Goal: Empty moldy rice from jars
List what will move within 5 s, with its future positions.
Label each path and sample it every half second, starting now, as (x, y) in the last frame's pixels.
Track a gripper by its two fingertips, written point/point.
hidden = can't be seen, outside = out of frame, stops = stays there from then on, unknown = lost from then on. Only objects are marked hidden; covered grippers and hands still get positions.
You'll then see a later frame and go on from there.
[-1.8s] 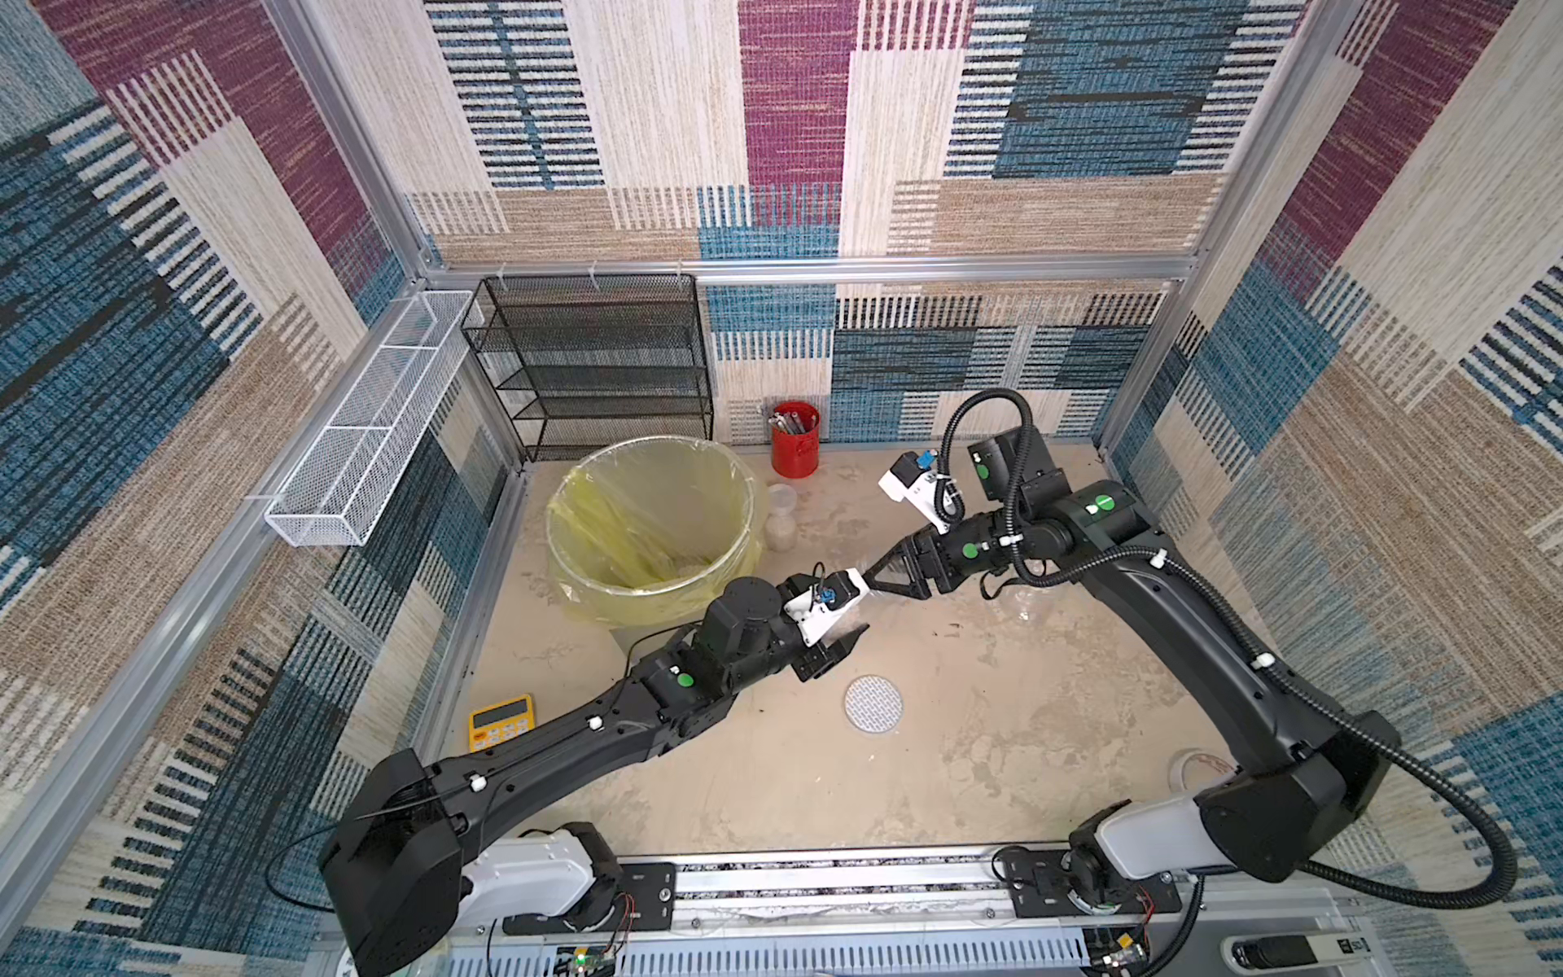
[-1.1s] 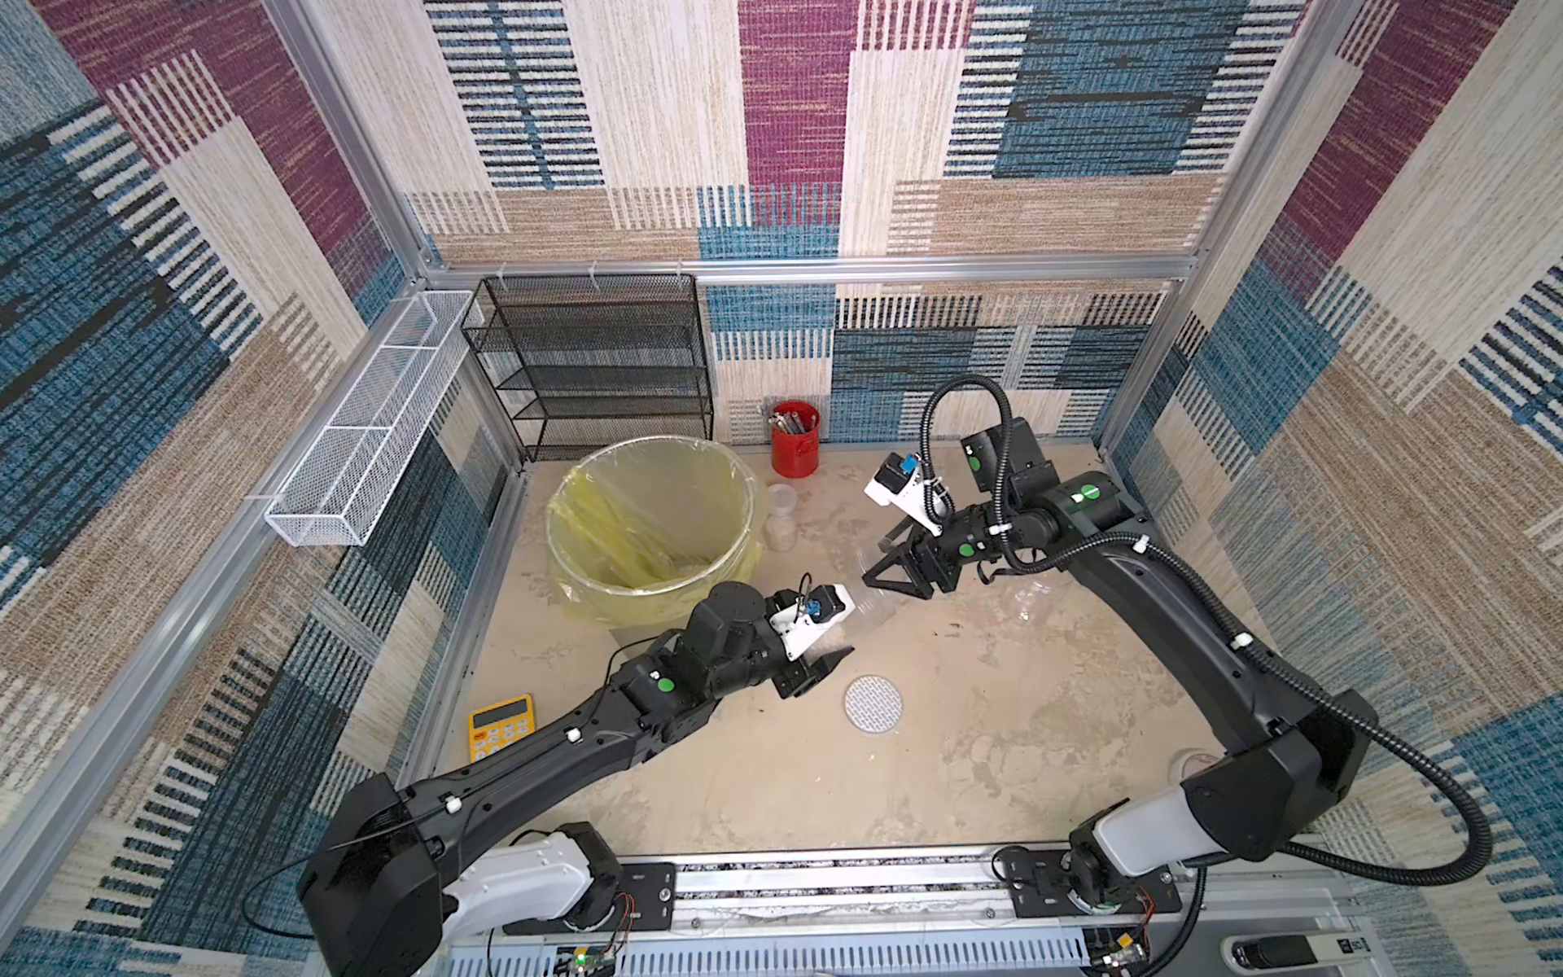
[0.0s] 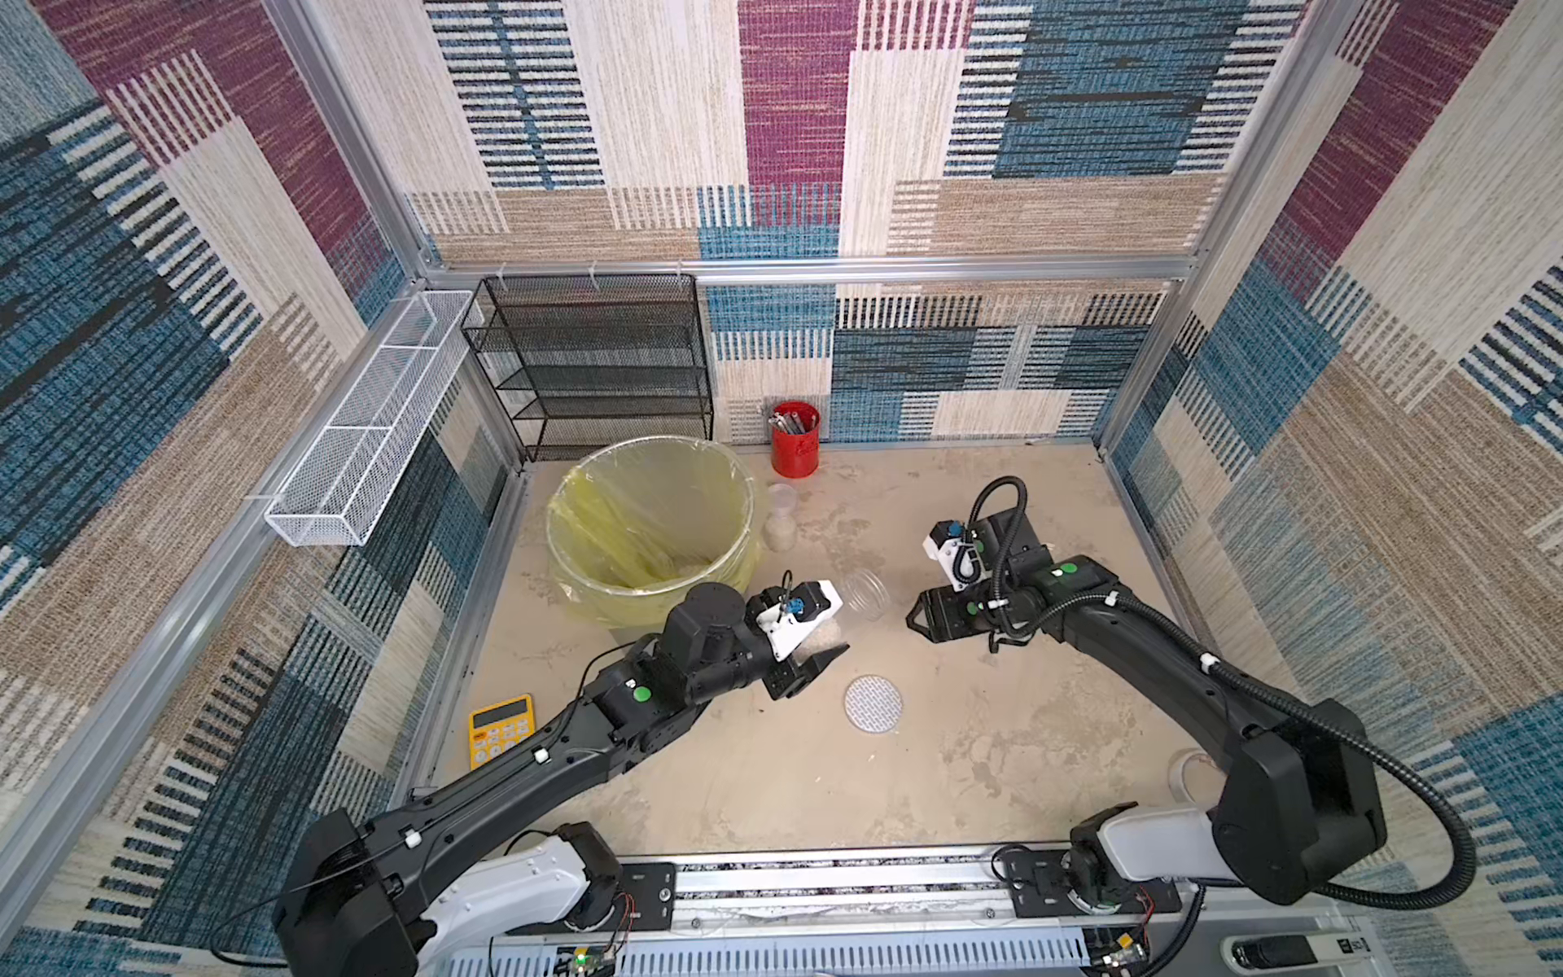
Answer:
clear plastic jar: (845, 606) (835, 601) (825, 598) (817, 595) (803, 577) (742, 542) (689, 518) (657, 506) (664, 507) hidden hidden
robot's left gripper: (819, 601)/(846, 647) (808, 600)/(836, 646) (791, 598)/(822, 643) (786, 598)/(818, 642) (774, 581)/(809, 624) (714, 548)/(758, 588) (634, 512)/(684, 541) (616, 516)/(661, 545) (605, 510)/(640, 547) (592, 503)/(610, 548) (622, 460)/(623, 508)
robot's right gripper: (909, 622)/(943, 615) (916, 641)/(952, 637) (913, 644)/(952, 639) (906, 640)/(962, 632) (893, 607)/(946, 600) (879, 570)/(925, 560) (884, 566)/(922, 547) (901, 573)/(939, 550) (906, 583)/(947, 561) (916, 591)/(958, 570) (922, 599)/(963, 580)

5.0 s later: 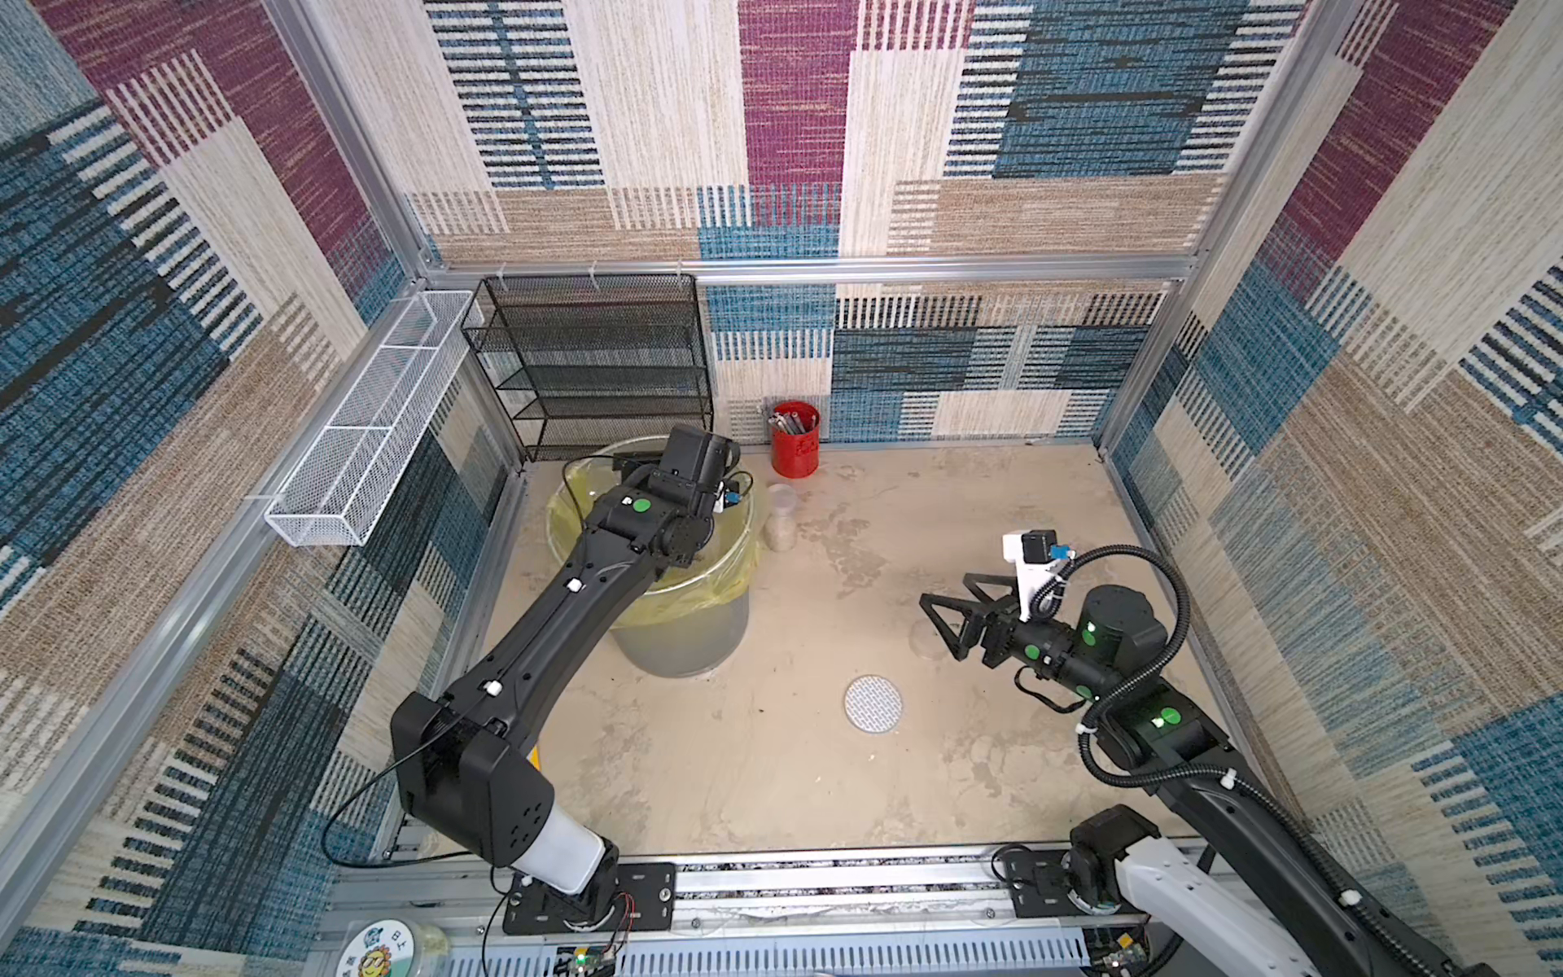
clear plastic jar: hidden hidden hidden hidden hidden hidden (676, 488) (702, 490) (755, 514) (800, 538) (826, 552)
robot's left gripper: (622, 460)/(623, 508) (623, 476)/(619, 523) (621, 471)/(617, 519) (609, 469)/(608, 518) (583, 474)/(586, 524) (583, 472)/(587, 522) (603, 476)/(626, 522) (649, 485)/(692, 525) (723, 519)/(762, 559) (782, 546)/(816, 588) (808, 551)/(841, 593)
robot's right gripper: (922, 599)/(963, 580) (920, 602)/(960, 583) (916, 602)/(955, 582) (908, 602)/(945, 581) (904, 594)/(939, 573) (897, 591)/(931, 569) (901, 577)/(936, 557) (910, 555)/(951, 544) (902, 528)/(934, 505) (865, 506)/(890, 481) (843, 529)/(864, 508)

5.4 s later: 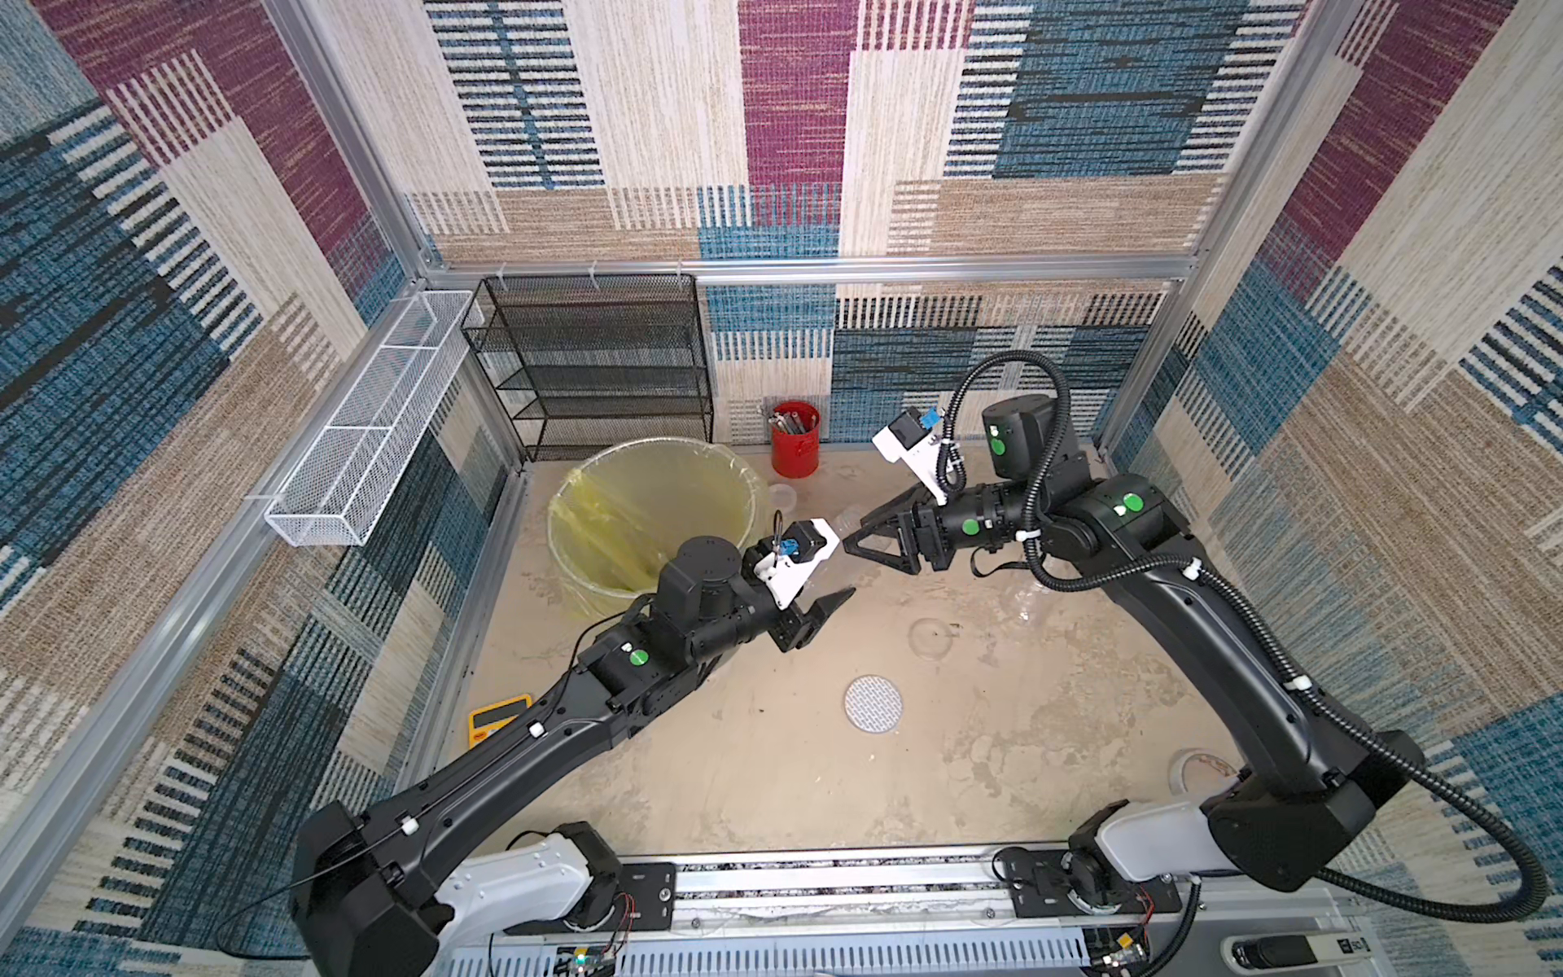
clear plastic jar: (838, 557) (843, 567) (847, 574) (846, 565) (844, 561) (846, 564) (856, 553) (887, 529) (933, 539) (948, 546) (952, 544)
robot's left gripper: (818, 548)/(851, 590) (825, 555)/(857, 598) (827, 568)/(856, 611) (825, 555)/(855, 598) (817, 556)/(849, 597) (818, 557)/(851, 601) (823, 534)/(867, 591) (784, 539)/(837, 605) (753, 558)/(808, 625) stops
robot's right gripper: (845, 546)/(862, 527) (854, 557)/(862, 545) (853, 569)/(855, 566) (861, 547)/(863, 545) (855, 548)/(857, 546) (853, 556)/(855, 554) (860, 551)/(861, 549) (875, 507)/(877, 506) (935, 518)/(937, 517) (948, 520)/(951, 519) (953, 516)/(956, 516)

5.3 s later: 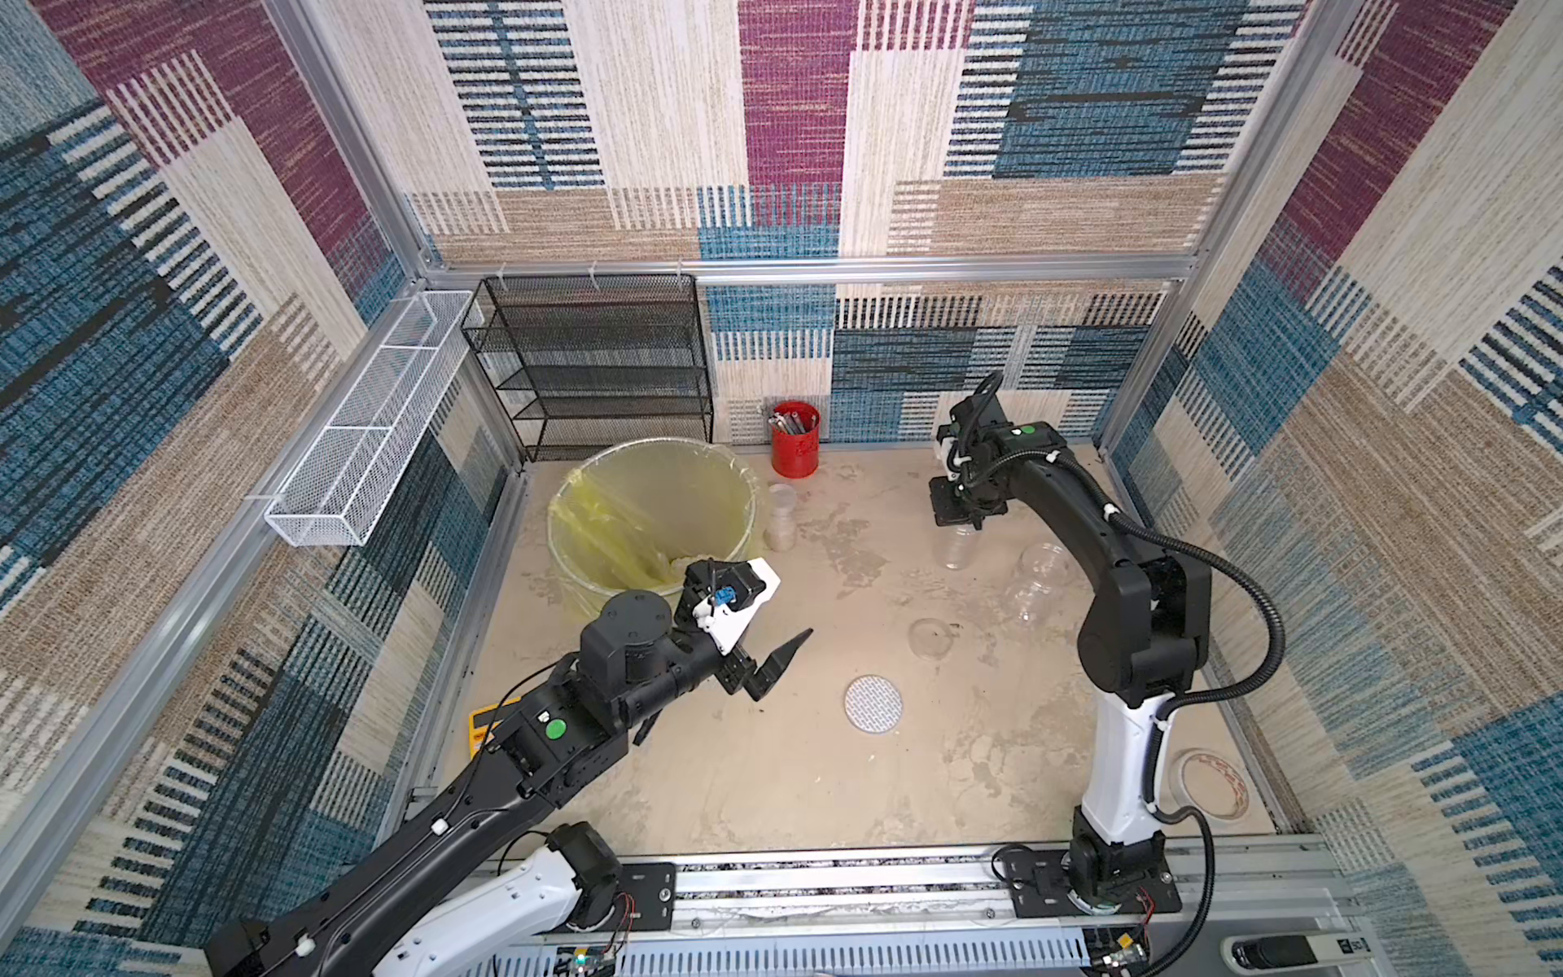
robot's left gripper: (755, 566)/(809, 632) (758, 567)/(811, 632) (760, 568)/(813, 633) (760, 568)/(813, 634) (754, 554)/(812, 616) (703, 541)/(775, 584) (632, 556)/(714, 576) (592, 582)/(677, 595) stops
robot's right gripper: (946, 516)/(948, 516) (941, 524)/(943, 523) (934, 523)/(945, 522) (928, 514)/(957, 511) (920, 501)/(977, 495) (880, 508)/(936, 495) (796, 514)/(847, 501) (770, 512)/(820, 497) (755, 506)/(799, 491) stops

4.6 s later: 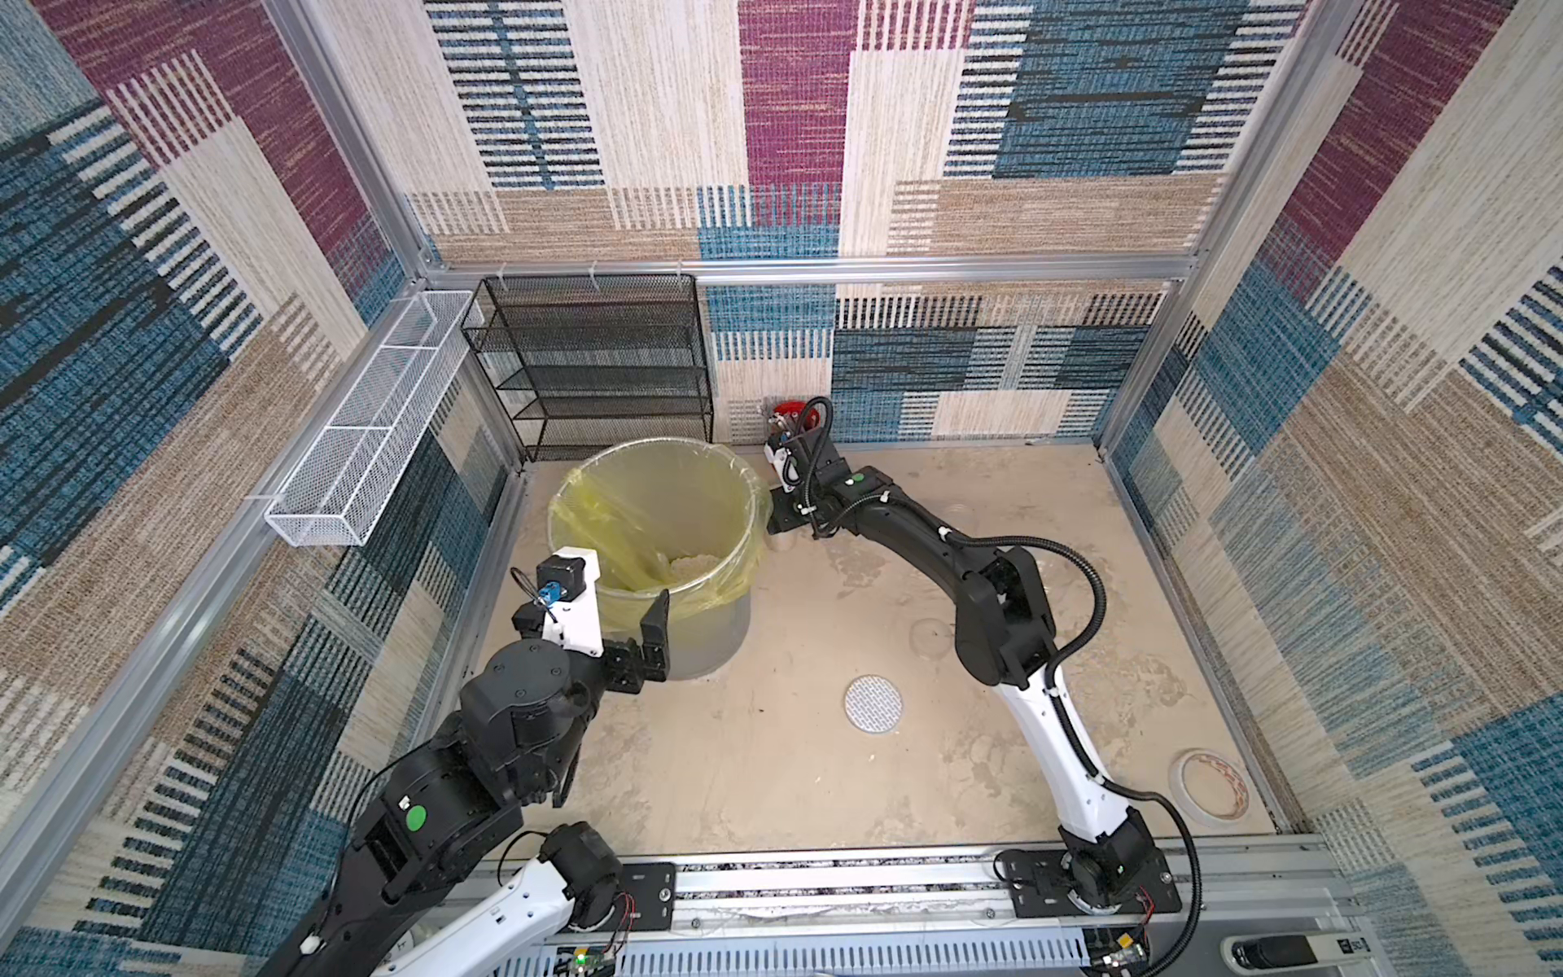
lidded clear jar of rice: (781, 515) (783, 518) (806, 525) (861, 545) (883, 572) (881, 583) (880, 581) (879, 579) (868, 577) stops
robot's left gripper: (583, 584)/(668, 594) (585, 583)/(670, 595) (626, 576)/(706, 607) (763, 583)/(818, 635) (837, 598)/(877, 655) (864, 584)/(897, 631) (871, 586)/(894, 619) (865, 583)/(887, 614) (847, 580)/(872, 613) (829, 562)/(853, 595) (834, 561)/(857, 595)
robot's right gripper: (759, 511)/(795, 498) (763, 511)/(792, 500) (780, 503)/(809, 492) (858, 534)/(890, 519) (871, 565)/(899, 550) (872, 585)/(897, 570) (873, 583)/(898, 568) (871, 584)/(906, 564) (885, 579)/(930, 558) (883, 513)/(920, 526) (868, 530)/(907, 547)

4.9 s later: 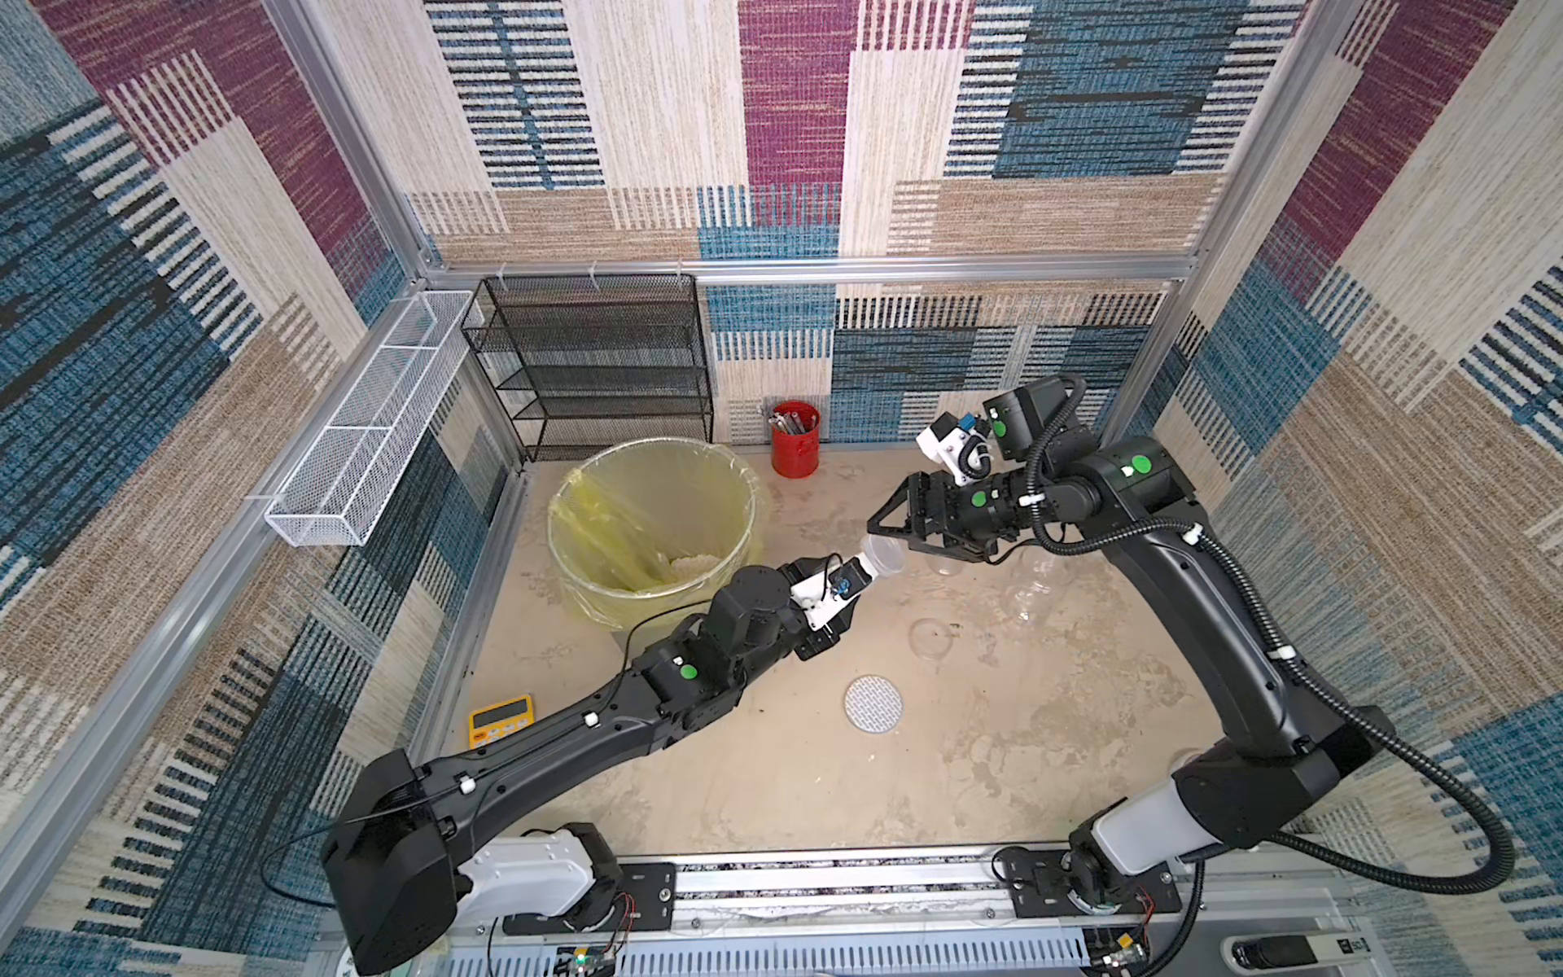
robot's right gripper: (869, 528)/(908, 544) (870, 544)/(906, 559) (877, 556)/(899, 564) (878, 564)/(902, 562) (867, 569)/(881, 549) (865, 578)/(873, 551) (861, 577)/(870, 540) (877, 538)/(907, 492) (882, 483)/(915, 490) (862, 499)/(898, 527) (847, 527)/(888, 553)

